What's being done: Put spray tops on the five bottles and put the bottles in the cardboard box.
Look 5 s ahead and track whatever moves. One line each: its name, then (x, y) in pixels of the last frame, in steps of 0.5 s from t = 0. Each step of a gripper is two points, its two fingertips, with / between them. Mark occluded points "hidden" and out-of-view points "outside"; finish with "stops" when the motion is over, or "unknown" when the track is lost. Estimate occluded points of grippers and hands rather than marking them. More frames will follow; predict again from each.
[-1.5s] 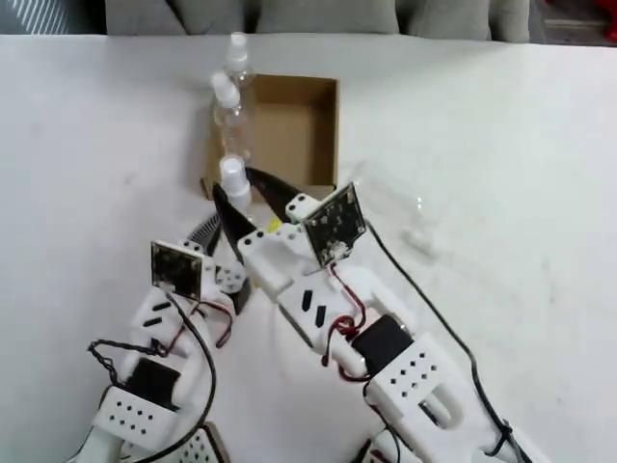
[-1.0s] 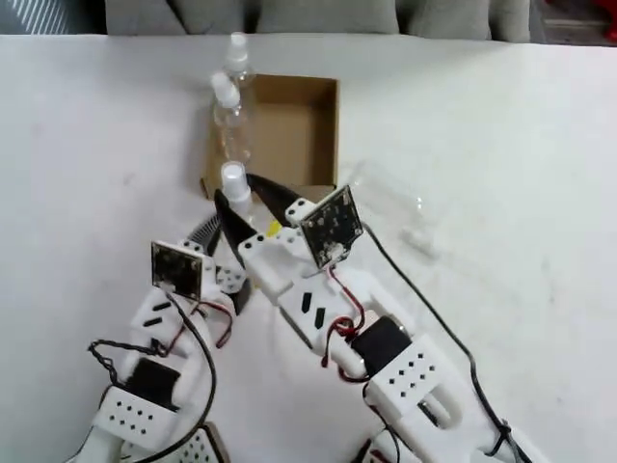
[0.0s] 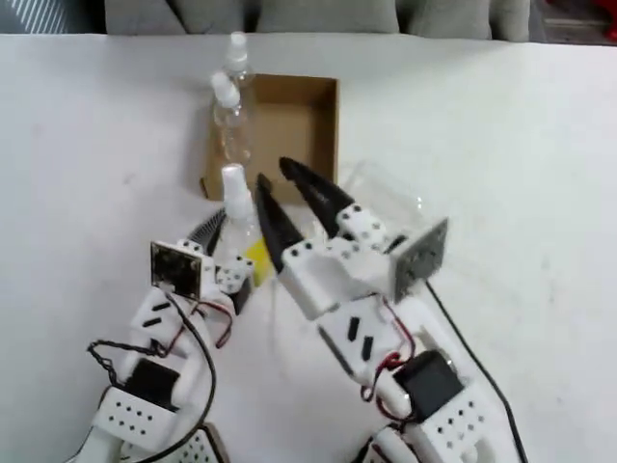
clear plastic bottle: (241, 243) (242, 242) (243, 241) (232, 227) (213, 203) (191, 174) (192, 128) (213, 118) (223, 127) (230, 135) (230, 137)
white spray top: (236, 190) (231, 194) (227, 197) (210, 191) (185, 179) (154, 161) (151, 101) (178, 81) (197, 90) (210, 100) (211, 101)
left gripper: (229, 208)/(277, 221) (229, 208)/(277, 221) (229, 208)/(277, 222) (211, 197)/(264, 205) (181, 177)/(242, 178) (154, 149)/(219, 146) (157, 100)/(221, 97) (175, 87)/(236, 87) (194, 96)/(246, 96) (206, 105)/(253, 106) (207, 107)/(254, 108)
right gripper: (260, 175)/(281, 158) (253, 166)/(269, 155) (245, 157)/(256, 153) (273, 170)/(281, 168) (324, 198)/(332, 196) (364, 221)/(372, 219) stops

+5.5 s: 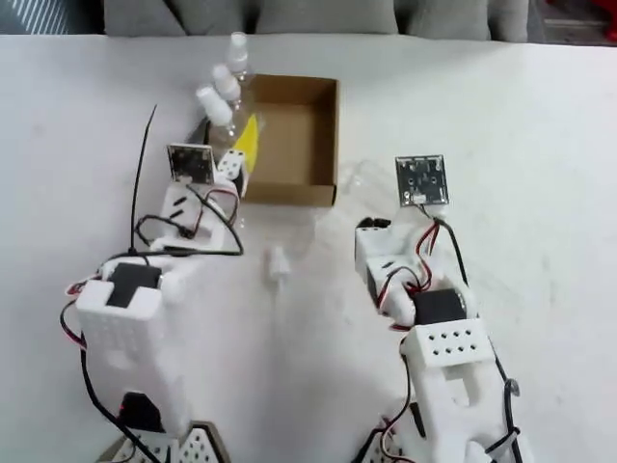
clear plastic bottle: (230, 143) (230, 146) (229, 151) (227, 154) stops
white spray top: (215, 105) (215, 108) (215, 113) (212, 116) (215, 118) (217, 120) stops
left gripper: (211, 114)/(255, 114) (211, 116)/(255, 117) (211, 122)/(256, 123) (208, 124)/(254, 125) (206, 128)/(266, 137) (195, 137)/(245, 142) (183, 147)/(224, 147) (176, 191)/(205, 189) (157, 239)/(183, 240) stops
right gripper: (364, 221)/(372, 219) (364, 221)/(372, 219) (364, 221)/(372, 219) (364, 221)/(372, 219) (364, 221)/(372, 219) (364, 221)/(372, 219) (364, 221)/(372, 219) (383, 217)/(390, 215) (400, 193)/(409, 191) (390, 205)/(408, 193) (377, 215)/(397, 184)

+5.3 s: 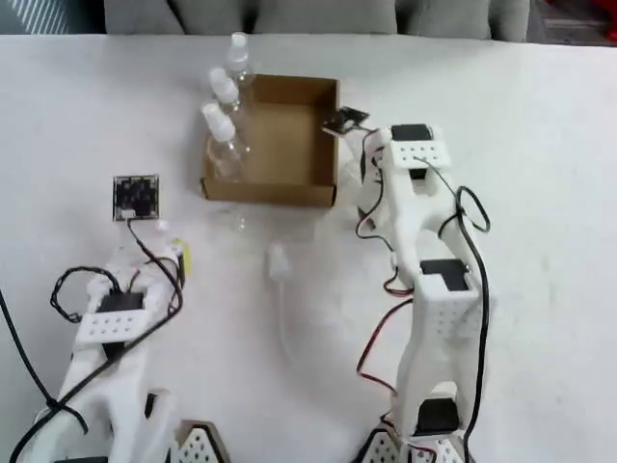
clear plastic bottle: (385, 196) (391, 188) (365, 247) (344, 295) (345, 299) stops
left gripper: (158, 239)/(184, 241) (158, 239)/(184, 241) (159, 240)/(185, 242) (159, 241)/(185, 243) (160, 241)/(186, 244) (161, 242)/(186, 246) (175, 246)/(198, 260) (231, 257)/(245, 285) (282, 264)/(292, 305) (334, 271)/(338, 325) (367, 277)/(368, 338)
right gripper: (369, 222)/(390, 179) (396, 223)/(416, 180) (380, 280)/(388, 236) (367, 325)/(363, 277) (387, 306)/(394, 260) (427, 289)/(447, 250) (507, 294)/(530, 265) outside outside outside outside

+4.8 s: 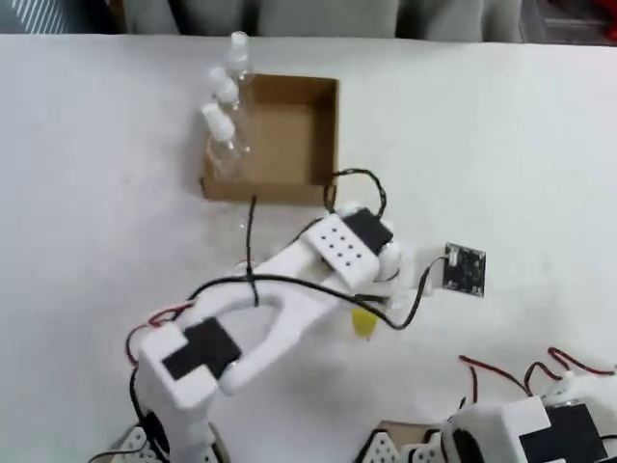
clear plastic bottle: (346, 302) (349, 301) (352, 297) (360, 276) (367, 255) (339, 229) (246, 225) (154, 268) (157, 298) (172, 304) (186, 302)
left gripper: (364, 275)/(365, 338) (370, 279)/(372, 338) (376, 278)/(379, 332) (381, 257)/(390, 303) (386, 236)/(400, 275) (357, 206)/(379, 244) (253, 192)/(291, 224) (141, 223)/(199, 231) (139, 257)/(196, 262) (148, 273)/(211, 276) (139, 266)/(230, 268)
right gripper: outside outside outside outside outside outside (548, 344)/(568, 319) (457, 308)/(484, 282) (434, 308)/(461, 282) (429, 306)/(457, 281) (405, 300)/(436, 276)

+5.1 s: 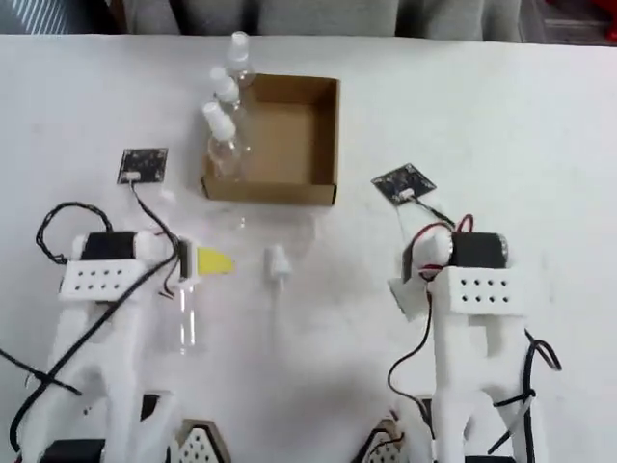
clear plastic bottle: (189, 302) (177, 303) (167, 304) (166, 302) (164, 301) (165, 292) (168, 278) (235, 259) (339, 242) (407, 260) (398, 295)
white spray top with tube: (279, 280) (279, 280) (279, 280) (279, 280) (279, 280) hidden hidden hidden (292, 274) stops
left gripper: (137, 264)/(233, 266) (61, 241)/(145, 237) (0, 222)/(70, 213) (0, 223)/(52, 209) (0, 223)/(33, 204) (0, 224)/(32, 206) (0, 224)/(44, 211) (43, 232)/(109, 222) (103, 244)/(192, 236) (115, 249)/(206, 241) (118, 250)/(207, 243)
right gripper: (400, 299)/(432, 275) (296, 279)/(319, 262) (207, 264)/(226, 254) (180, 275)/(210, 265) (153, 285)/(194, 276) (144, 280)/(188, 271) (147, 264)/(189, 254) (212, 244)/(254, 234) (315, 230)/(358, 220) (388, 250)/(432, 243) (379, 272)/(421, 265)

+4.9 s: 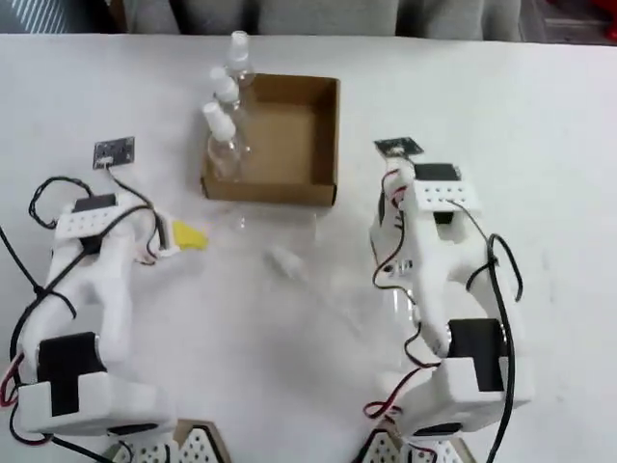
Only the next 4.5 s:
clear plastic bottle: (399, 294) (391, 298) (384, 302) (380, 303) (380, 303) (380, 303) (380, 303) (381, 303) stops
right gripper: (380, 272)/(422, 265) (373, 273)/(416, 263) (366, 275)/(409, 264) (358, 287)/(403, 274) (358, 293)/(402, 281) (357, 294)/(400, 283) (356, 294)/(399, 286) (357, 294)/(400, 287) (363, 293)/(406, 287) (362, 293)/(405, 287)

